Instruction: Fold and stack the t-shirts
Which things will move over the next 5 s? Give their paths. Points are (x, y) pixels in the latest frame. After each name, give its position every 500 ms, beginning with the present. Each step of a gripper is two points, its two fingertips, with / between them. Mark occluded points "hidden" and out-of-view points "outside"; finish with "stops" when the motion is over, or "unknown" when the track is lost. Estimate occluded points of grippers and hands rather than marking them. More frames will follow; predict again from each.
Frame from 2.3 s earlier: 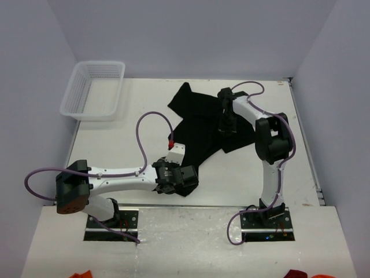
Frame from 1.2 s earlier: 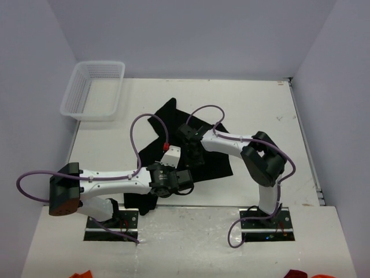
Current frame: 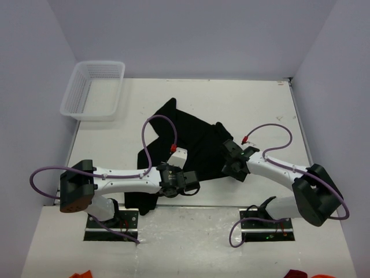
robot's left gripper: (165, 177)/(165, 177) (165, 177)/(165, 177) (165, 176)/(165, 176) (166, 177)/(166, 177) (167, 178)/(167, 178) (169, 179)/(169, 179) (167, 180)/(167, 180) (166, 180)/(166, 180) (165, 180)/(165, 180) (164, 178)/(164, 178) (163, 153)/(163, 153)
robot's right gripper: (227, 173)/(236, 178) (226, 170)/(233, 174) (217, 165)/(222, 168) (218, 166)/(218, 166) (223, 172)/(223, 172) (215, 158)/(215, 158) (203, 156)/(204, 157) (200, 155)/(206, 156) (198, 154)/(198, 154) (206, 149)/(206, 149) (237, 108)/(237, 108)

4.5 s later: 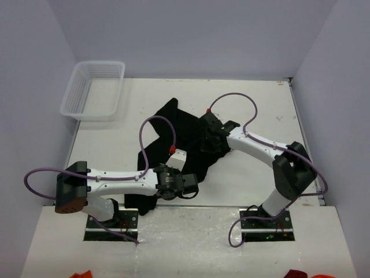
black t-shirt: (174, 153) (181, 150) (189, 136) (199, 130) (230, 129) (222, 129) (214, 90) (216, 88) (209, 95) (208, 108) (210, 77)
robot's left gripper: (164, 179)/(164, 179) (164, 156)/(164, 156) (130, 122)/(130, 122) (115, 99)/(115, 99) (99, 87)/(99, 87) (154, 68)/(154, 68) (110, 37)/(110, 37) (105, 37)/(105, 37) (52, 23)/(52, 23) (127, 19)/(127, 19) (119, 7)/(119, 7)
robot's right gripper: (205, 151)/(205, 151) (235, 110)/(235, 110) (268, 77)/(268, 77) (314, 76)/(314, 76) (348, 30)/(348, 30) (292, 23)/(292, 23) (314, 18)/(314, 18) (311, 30)/(311, 30) outside outside outside

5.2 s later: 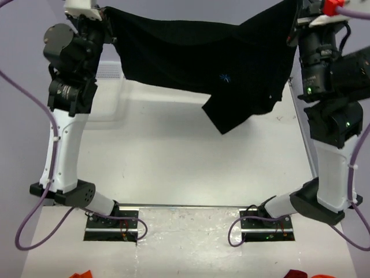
black t-shirt: (211, 61) (206, 89) (204, 118) (210, 90) (214, 59) (212, 92) (191, 154) (194, 169) (199, 159) (201, 149) (202, 141)
robot's left gripper: (107, 7)/(107, 7) (46, 6)/(46, 6) (125, 13)/(125, 13) (126, 19)/(126, 19) (114, 12)/(114, 12) outside (151, 64)/(151, 64) (153, 103)/(153, 103) (154, 93)/(154, 93) (151, 80)/(151, 80) (151, 79)/(151, 79)
robot's right gripper: outside outside outside outside outside outside (253, 38)/(253, 38) (258, 92)/(258, 92) (268, 78)/(268, 78) (267, 65)/(267, 65) (265, 65)/(265, 65)

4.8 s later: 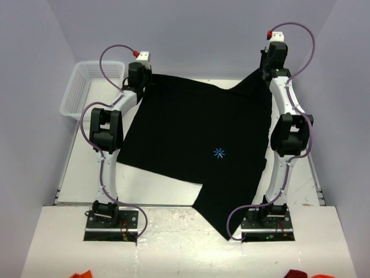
black t-shirt: (202, 141) (202, 142) (202, 80) (203, 73) (205, 106) (213, 45) (235, 76) (200, 109) (211, 88) (212, 48) (236, 112)
robot's left gripper: (152, 77)/(152, 77) (151, 79)/(151, 79) (138, 38)/(138, 38) outside (142, 35)/(142, 35) (118, 6)/(118, 6) outside outside (135, 16)/(135, 16) (131, 12)/(131, 12) (75, 13)/(75, 13)
robot's right gripper: (266, 63)/(266, 63) (263, 64)/(263, 64) (262, 16)/(262, 16) outside outside outside outside outside outside outside outside

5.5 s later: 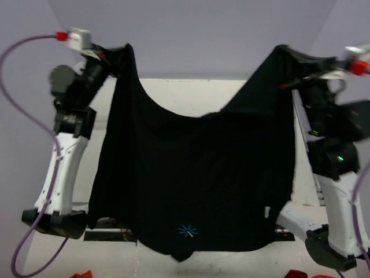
black t-shirt: (197, 163) (200, 157) (203, 151) (210, 122) (225, 117) (229, 129) (220, 139) (215, 138) (212, 133) (209, 133) (208, 134)
robot's left gripper: (131, 48)/(131, 48) (153, 116)/(153, 116) (154, 95)/(154, 95) (150, 76)/(150, 76) (108, 24)/(108, 24) (106, 28)/(106, 28) (157, 97)/(157, 97) (154, 92)/(154, 92) (144, 83)/(144, 83) (142, 83)/(142, 83) (140, 88)/(140, 88)
robot's right gripper: (279, 44)/(279, 44) (254, 93)/(254, 93) (276, 79)/(276, 79) (274, 55)/(274, 55) outside outside (259, 54)/(259, 54) (270, 58)/(270, 58) (260, 57)/(260, 57) stops

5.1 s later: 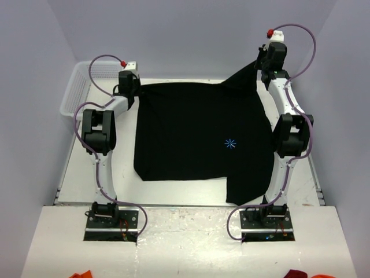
black t-shirt: (208, 134) (213, 102) (245, 98) (223, 124) (214, 140) (215, 119) (214, 115) (213, 114) (209, 76) (241, 141) (205, 156)
robot's left gripper: (140, 88)/(140, 88) (139, 53)/(139, 53) (92, 17)/(92, 17) (125, 50)/(125, 50) (148, 106)/(148, 106) (140, 95)/(140, 95) (138, 85)/(138, 85) (138, 85)/(138, 85) (118, 38)/(118, 38) (90, 36)/(90, 36) (141, 92)/(141, 92)
robot's right gripper: (259, 59)/(259, 59) (271, 17)/(271, 17) outside outside (278, 49)/(278, 49) (267, 49)/(267, 49) (259, 46)/(259, 46) (259, 47)/(259, 47) outside outside (250, 54)/(250, 54)

